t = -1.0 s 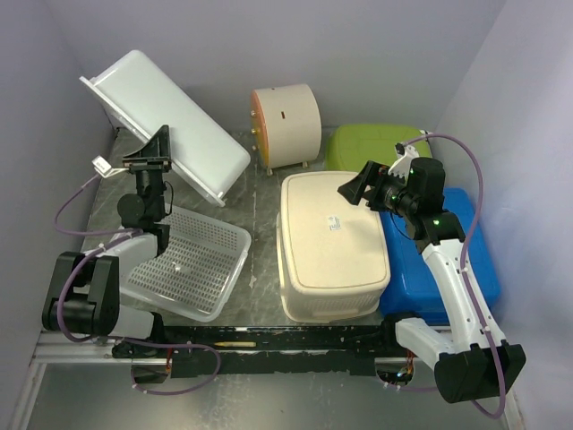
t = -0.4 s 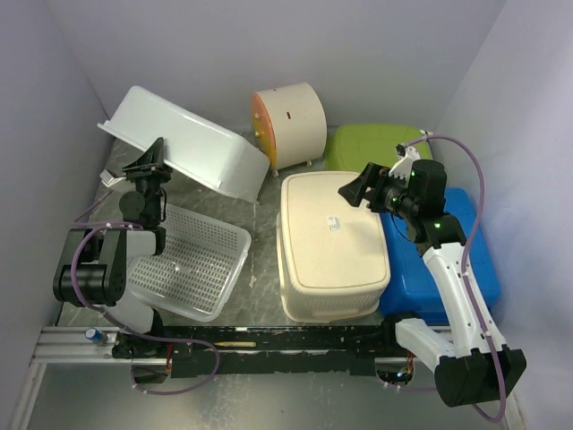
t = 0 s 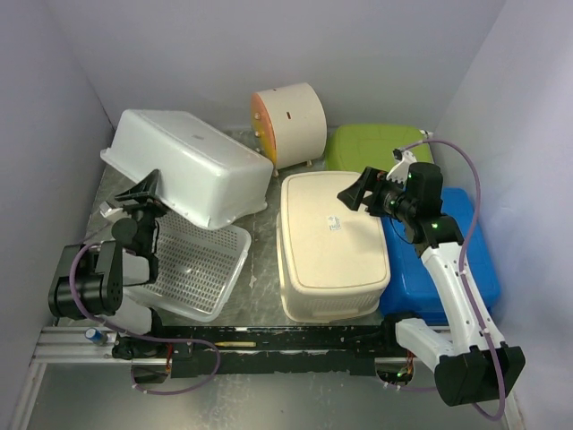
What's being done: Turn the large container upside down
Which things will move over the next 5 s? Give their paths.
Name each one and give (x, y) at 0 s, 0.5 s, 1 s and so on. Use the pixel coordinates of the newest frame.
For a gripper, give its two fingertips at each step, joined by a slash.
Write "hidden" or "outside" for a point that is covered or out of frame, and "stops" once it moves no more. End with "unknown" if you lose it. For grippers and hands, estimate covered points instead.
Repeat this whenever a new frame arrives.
large white plastic tub: (187, 168) (184, 166) (182, 165) (187, 170) (191, 178) (192, 180) (192, 180) (192, 180) (191, 178) (188, 181) (187, 183)
white perforated basket: (180, 260) (180, 260) (180, 260) (179, 260) (177, 265) (176, 267) (173, 267) (171, 267) (174, 258) (177, 265) (176, 277)
robot's left gripper: (169, 181)/(157, 170) (172, 175)/(162, 156) (168, 182)/(170, 155) (157, 200)/(169, 173) (161, 233)/(176, 208) (118, 244)/(145, 221) (96, 218)/(126, 192) (94, 220)/(122, 192) (96, 223)/(124, 196) (96, 198)/(124, 170) (104, 196)/(131, 170)
robot's right gripper: (339, 195)/(362, 199) (339, 195)/(362, 199) (337, 194)/(359, 199) (336, 193)/(358, 198) (335, 194)/(357, 199) (331, 193)/(351, 197) (205, 287)/(222, 259) (188, 323)/(201, 292) (193, 307)/(195, 303) (197, 276)/(198, 272) (210, 269)/(211, 270)

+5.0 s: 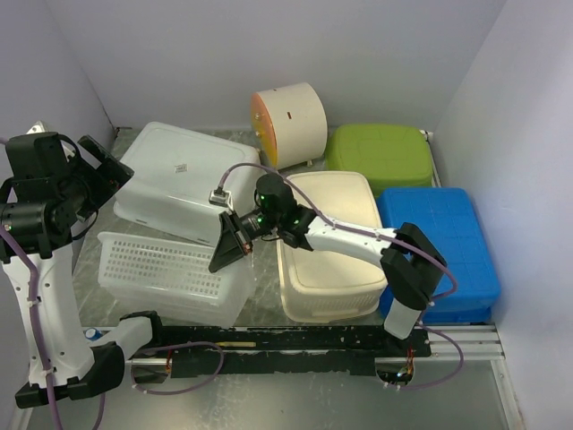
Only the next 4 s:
large white plastic tub: (187, 183) (187, 183) (187, 183) (187, 183) (187, 181) (187, 181) (174, 175) (167, 172) (167, 172)
white perforated basket: (176, 278) (171, 271) (170, 264) (171, 267) (168, 271) (168, 271) (163, 270) stops
robot's left gripper: (104, 196)/(131, 170) (105, 194)/(132, 168) (107, 199)/(135, 173) (109, 201)/(137, 176) (111, 203)/(139, 179) (118, 210)/(145, 187) (125, 222)/(152, 199) (128, 223)/(154, 201) (146, 218)/(173, 204)
robot's right gripper: (210, 269)/(210, 269) (209, 249)/(209, 251) (207, 238)/(212, 242) (208, 236)/(230, 240) (216, 223)/(241, 221) (219, 220)/(246, 217) (200, 202)/(226, 200) (205, 179)/(233, 173) (309, 152)/(348, 154)

